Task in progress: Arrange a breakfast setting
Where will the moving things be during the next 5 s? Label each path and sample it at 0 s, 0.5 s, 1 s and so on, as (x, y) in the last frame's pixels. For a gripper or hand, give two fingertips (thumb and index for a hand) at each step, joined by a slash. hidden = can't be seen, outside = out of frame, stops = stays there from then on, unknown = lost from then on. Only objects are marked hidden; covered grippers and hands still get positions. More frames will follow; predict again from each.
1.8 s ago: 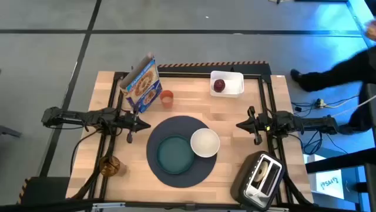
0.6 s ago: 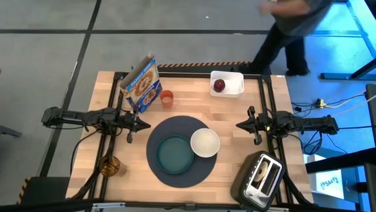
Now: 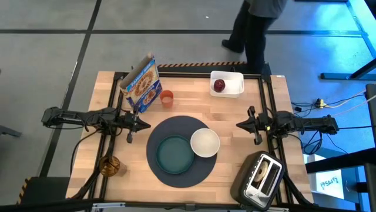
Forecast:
robot's left gripper: (151, 127)/(151, 127) (151, 127)/(151, 127) (150, 121)/(150, 121) (146, 114)/(146, 115) (132, 105)/(132, 105) (132, 89)/(132, 95) (120, 95)/(125, 105) (122, 101)/(131, 108) (124, 98)/(134, 103) (123, 89)/(131, 92) (127, 88)/(128, 89)
robot's right gripper: (237, 125)/(237, 125) (238, 113)/(238, 113) (245, 100)/(245, 100) stops

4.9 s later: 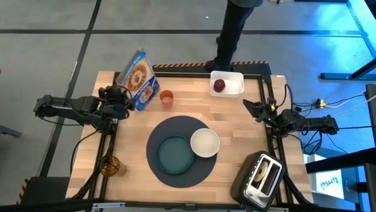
blue cereal box: (138, 80) (155, 78) (175, 84) (191, 98) (194, 100) (195, 95) (200, 89) (203, 88) (200, 87) (193, 86) (173, 101)
human hand: outside outside outside outside outside (59, 12)/(56, 17) (27, 31)/(23, 37) outside outside outside outside
robot's left gripper: (127, 89)/(128, 90) (131, 78)/(131, 78) (154, 85)/(154, 85) (175, 92)/(175, 92) (180, 93)/(180, 93) (179, 91)/(179, 94) (160, 78)/(163, 91) (167, 85)/(166, 103) (171, 88)/(171, 98) (157, 91)/(157, 93) (133, 100)/(132, 102)
robot's right gripper: (244, 103)/(243, 101) (246, 97)/(246, 93) (229, 87)/(232, 76) (202, 97)/(206, 78) (198, 100)/(201, 84) (201, 92)/(201, 92) (217, 79)/(217, 79) (220, 80)/(220, 80) (219, 79)/(219, 79) (215, 75)/(217, 70) (230, 62)/(237, 52)

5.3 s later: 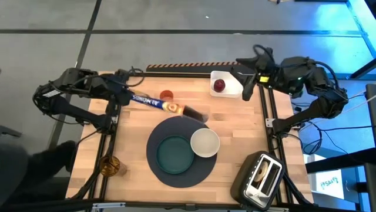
blue cereal box: (168, 106) (174, 107) (178, 111) (182, 114) (184, 118) (187, 119) (188, 117) (187, 119) (187, 119) (187, 118) (183, 118)
robot's left gripper: (134, 93)/(134, 96) (145, 86)/(144, 89) (156, 82)/(155, 83) (164, 83)/(162, 84) (170, 87)/(168, 88) (175, 91)/(173, 91) (176, 91)/(174, 90) (176, 93)/(174, 92) (176, 92)/(173, 92) (170, 92)/(168, 92) (160, 91)/(158, 92)
robot's right gripper: (230, 71)/(236, 61) (231, 75)/(237, 65) (231, 75)/(237, 65) (232, 77)/(238, 68) stops

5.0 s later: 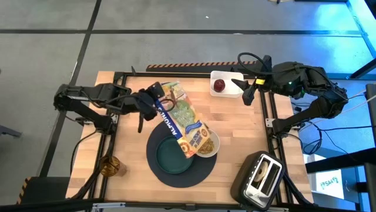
blue cereal box: (183, 118) (177, 120) (175, 112) (168, 87) (165, 81) (163, 80) (163, 82) (165, 87) (163, 89) (146, 75) (137, 74)
robot's left gripper: (160, 91)/(158, 92) (153, 93)/(151, 95) (145, 91)/(144, 93) (134, 85)/(134, 88) (133, 83)/(134, 85) (153, 99)/(154, 101) (159, 104)/(160, 106) (153, 92)/(155, 100) (158, 90)/(159, 92) (136, 70)/(136, 70) (134, 81)/(134, 81)
robot's right gripper: (231, 79)/(237, 70) (231, 79)/(237, 70) (230, 78)/(235, 69) (230, 69)/(236, 61) (235, 62)/(239, 53) (202, 75)/(205, 61) (185, 86)/(186, 79) (189, 91)/(189, 91) (185, 94)/(185, 94) (196, 83)/(200, 75) (196, 84)/(200, 76)

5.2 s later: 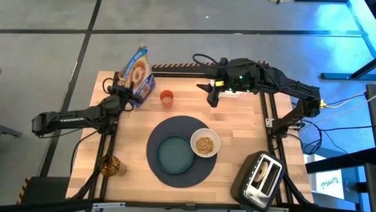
robot's left gripper: (133, 82)/(133, 82) (135, 83)/(138, 85) (131, 75)/(139, 79) (122, 63)/(132, 68) (121, 60)/(130, 66) (131, 62)/(136, 72) (166, 91)/(167, 102) (158, 120)/(159, 129) (179, 131)/(180, 140) (184, 132)/(185, 141) (183, 133)/(185, 142)
robot's right gripper: (197, 85)/(200, 77) (200, 86)/(204, 79) (201, 87)/(205, 80) (201, 87)/(205, 79) (202, 87)/(206, 80) (209, 96)/(213, 89) (224, 112)/(229, 106) (232, 140)/(237, 135) (262, 176)/(259, 166) (266, 182)/(262, 173) (265, 178)/(263, 175)

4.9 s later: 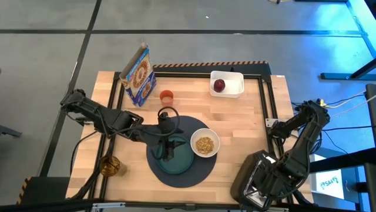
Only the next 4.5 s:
bagel half: hidden hidden (239, 155) (208, 137) (189, 140) (170, 144) (166, 146) (167, 149) (170, 150) (170, 150)
robot's left gripper: (183, 132)/(185, 142) (184, 133)/(185, 143) (195, 135)/(194, 147) (201, 128)/(200, 143) (201, 132)/(201, 133) (167, 140)/(166, 141) (163, 146)/(162, 147) (164, 144)/(160, 148) (157, 134)/(155, 142) (159, 117)/(162, 125)
robot's right gripper: (266, 179)/(263, 174) (267, 174)/(266, 173) (246, 152)/(246, 152) (219, 134)/(219, 134) (212, 131)/(212, 129) (217, 116)/(219, 108) (216, 109)/(219, 102) (215, 108)/(217, 101) (221, 82)/(226, 77) (217, 79)/(222, 77)

